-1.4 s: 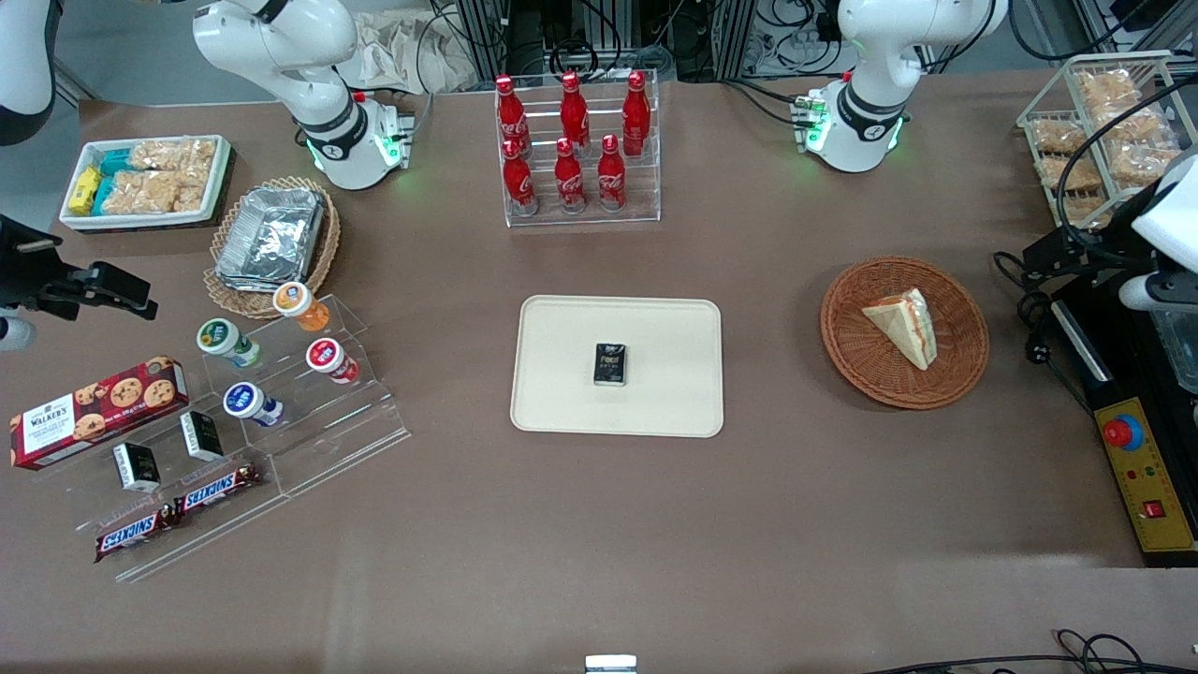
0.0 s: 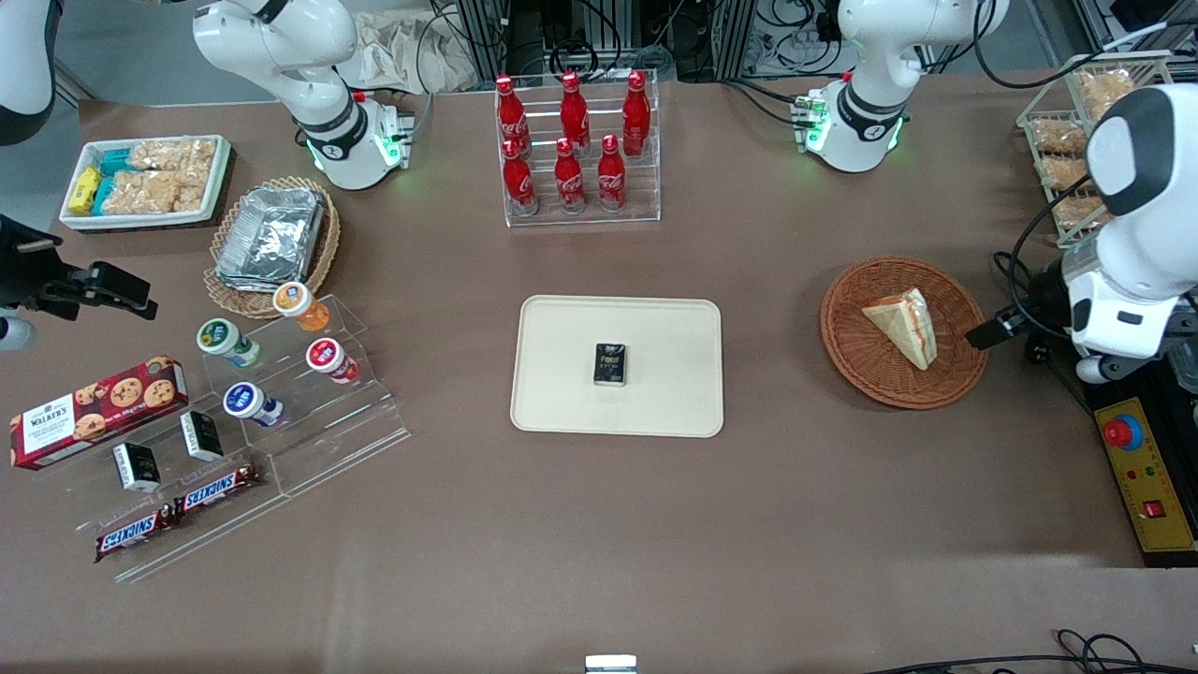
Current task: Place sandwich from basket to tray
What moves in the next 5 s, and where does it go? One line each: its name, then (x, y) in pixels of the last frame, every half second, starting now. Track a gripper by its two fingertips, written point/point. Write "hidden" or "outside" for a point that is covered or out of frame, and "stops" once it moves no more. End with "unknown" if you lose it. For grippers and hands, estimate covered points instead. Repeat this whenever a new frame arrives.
wrapped triangular sandwich: (906, 326) (906, 326) (906, 326) (906, 326) (906, 326) (906, 326) (911, 328) (950, 324) (1022, 298) (1048, 273) (949, 297)
gripper: (972, 342)/(1023, 311) (925, 335)/(966, 301) (914, 320)/(952, 286) (898, 319)/(934, 288) (889, 318)/(924, 287) (880, 330)/(912, 301) (890, 326)/(904, 313) (936, 315)/(946, 308) (1009, 283)/(1024, 276) (1044, 244)/(1064, 241) (932, 264)/(952, 264)

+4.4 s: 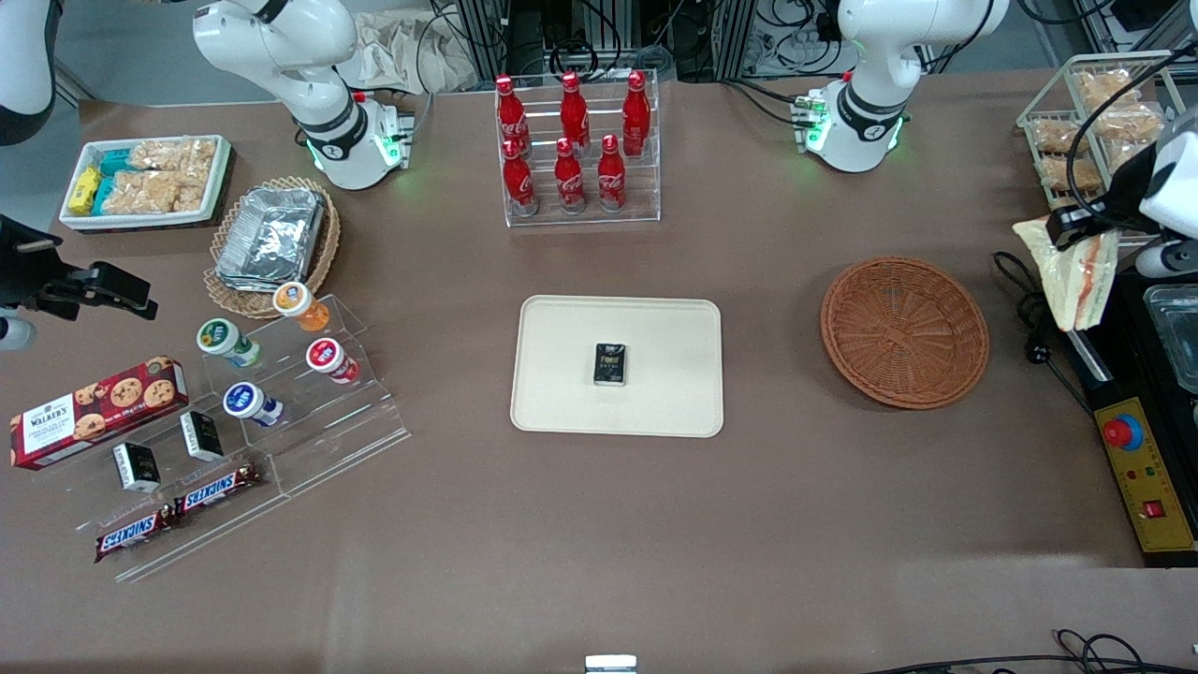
wrapped triangular sandwich: (1071, 268) (970, 290) (878, 323) (785, 355) (719, 374) (701, 373) stops
gripper: (1052, 247)/(1071, 243) (960, 259)/(980, 258) (841, 297)/(859, 298) (751, 333)/(767, 335) (717, 344)/(731, 345) (701, 343)/(714, 344) (694, 350)/(707, 351) (686, 356)/(712, 358) (671, 368)/(723, 366) (687, 375)/(742, 356) (787, 386)/(843, 351)

